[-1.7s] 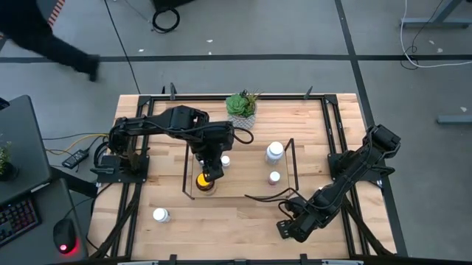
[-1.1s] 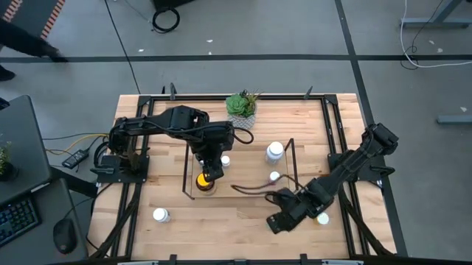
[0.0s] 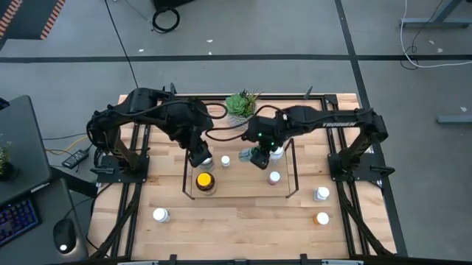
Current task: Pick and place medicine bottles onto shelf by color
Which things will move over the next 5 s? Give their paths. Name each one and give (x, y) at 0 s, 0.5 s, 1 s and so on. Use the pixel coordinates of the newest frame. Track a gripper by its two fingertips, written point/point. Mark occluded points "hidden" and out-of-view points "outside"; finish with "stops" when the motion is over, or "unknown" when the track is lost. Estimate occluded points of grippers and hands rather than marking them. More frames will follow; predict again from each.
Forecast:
robot's left gripper: (206, 149)/(210, 156) (200, 147)/(203, 152) (197, 146)/(199, 150) (197, 146)/(199, 150) (197, 146)/(199, 150) (197, 146)/(200, 150) (197, 145)/(200, 151) (204, 144)/(206, 148) (215, 139)/(217, 143) stops
robot's right gripper: (254, 158)/(258, 149) (252, 157)/(254, 147) (250, 163)/(252, 153) (250, 160)/(252, 150) (251, 162)/(255, 152) (251, 162)/(255, 151) (249, 163)/(255, 149) (250, 160)/(257, 147) (257, 164)/(268, 153) (260, 159)/(271, 150) (299, 188)/(311, 181)

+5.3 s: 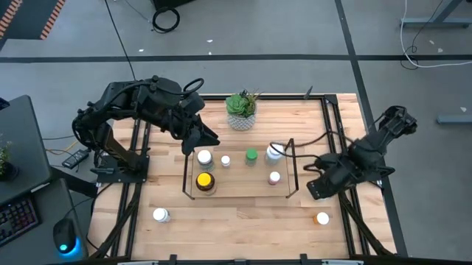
white bottle with blue label: hidden hidden hidden (321, 194) (321, 194) (321, 194) (320, 195) (320, 195) (322, 193) (327, 187) (315, 184)
robot's right gripper: (321, 196)/(335, 190) (326, 195)/(340, 191) (324, 191)/(338, 189) (316, 191)/(330, 191) (317, 192)/(329, 192) (319, 193)/(329, 192) (318, 192)/(328, 191) (317, 193)/(327, 193) (320, 197)/(329, 195) (330, 186)/(339, 183) (315, 182)/(324, 179)

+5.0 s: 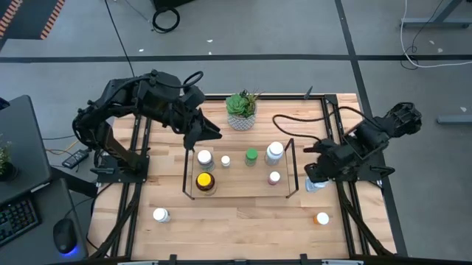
white bottle with blue label: (315, 184) (272, 177) (255, 177) (256, 178) (257, 180) (257, 179) (257, 179) hidden hidden hidden (257, 179)
robot's left gripper: (219, 131)/(221, 136) (214, 130)/(217, 136) (208, 128)/(210, 134) (208, 128)/(210, 134) (208, 129)/(210, 135) (208, 129)/(210, 135) (208, 129)/(210, 135) (208, 129)/(210, 135) (213, 124)/(214, 131) (219, 118)/(218, 125) (218, 118)/(218, 125)
robot's right gripper: (315, 182)/(324, 179) (274, 179)/(282, 173) (252, 181)/(259, 174) (254, 180)/(260, 172) (256, 183)/(262, 175) (255, 184)/(263, 174) (256, 184)/(267, 172) (269, 202)/(284, 192) (295, 230)/(311, 222) (318, 233)/(335, 226) (321, 223)/(336, 216)

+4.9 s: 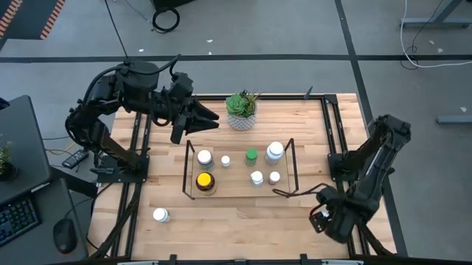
orange bottle with white cap: (321, 219) hidden hidden hidden hidden hidden hidden hidden hidden (273, 196) hidden
robot's right gripper: (322, 223)/(337, 217) (320, 223)/(334, 217) (316, 223)/(330, 218) (317, 222)/(331, 217) (314, 222)/(328, 217) (315, 222)/(327, 218) (316, 223)/(326, 219) (312, 233)/(322, 228) (299, 214)/(309, 208) (276, 199)/(284, 193) (246, 189)/(252, 180)

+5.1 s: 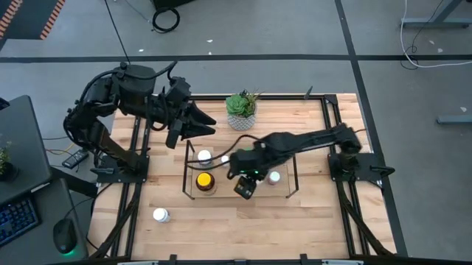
robot's left gripper: (216, 123)/(215, 131) (209, 120)/(208, 127) (209, 121)/(208, 128) (209, 121)/(208, 129) (209, 122)/(208, 129) (208, 122)/(207, 129) (203, 124)/(203, 131) (186, 134)/(187, 141) (172, 154)/(173, 161) (151, 179)/(152, 187) (148, 199)/(148, 215)
robot's right gripper: (245, 187)/(251, 178) (244, 186)/(247, 175) (241, 181)/(242, 170) (241, 179)/(242, 169) (238, 174)/(240, 164) (238, 176)/(241, 164) (242, 178)/(246, 164) (241, 172)/(249, 159) (249, 183)/(258, 170) (271, 199)/(280, 187) (305, 193)/(318, 186)

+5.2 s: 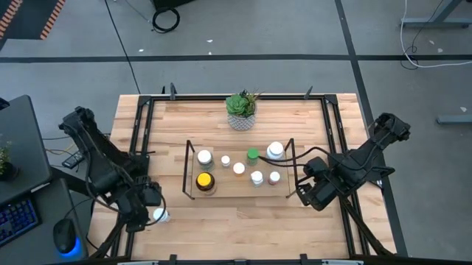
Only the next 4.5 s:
white medicine bottle: (162, 215) (162, 215) (162, 215) (162, 215) (165, 218) (175, 214) (201, 198) (223, 185) hidden hidden
robot's left gripper: (151, 203)/(150, 220) (154, 204)/(153, 221) (158, 208)/(159, 224) (159, 207)/(161, 223) (161, 213)/(162, 223) (166, 208)/(166, 220) (197, 186)/(196, 198) (226, 176)/(222, 189) (230, 173)/(228, 185) (233, 175)/(231, 187)
robot's right gripper: (309, 193)/(322, 186) (308, 194)/(320, 187) (305, 191)/(318, 185) (305, 191)/(318, 185) (306, 190)/(318, 184) (302, 185)/(313, 176) (301, 183)/(312, 175) (303, 187)/(315, 179) stops

